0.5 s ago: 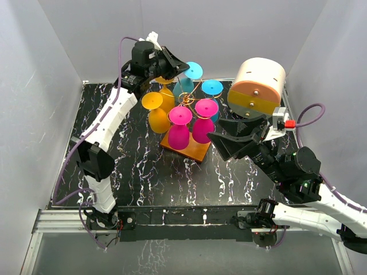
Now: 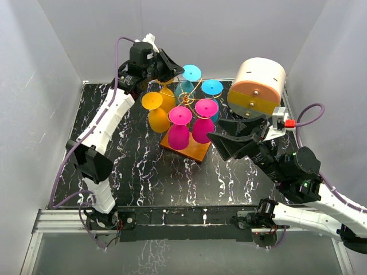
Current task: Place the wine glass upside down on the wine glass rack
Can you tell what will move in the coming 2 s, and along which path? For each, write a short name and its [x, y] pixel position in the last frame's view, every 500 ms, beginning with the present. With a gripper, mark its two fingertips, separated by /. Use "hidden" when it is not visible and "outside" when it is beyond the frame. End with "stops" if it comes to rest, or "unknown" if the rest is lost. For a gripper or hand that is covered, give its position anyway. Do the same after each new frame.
robot's left gripper: [183, 71]/[183, 70] [180, 73]/[182, 72] [161, 72]/[171, 68] [111, 112]/[134, 108] [88, 125]/[113, 120]
robot's right gripper: [207, 132]/[217, 120] [207, 132]/[217, 120] [213, 128]/[224, 122] [248, 125]/[266, 127] [278, 121]/[296, 127]

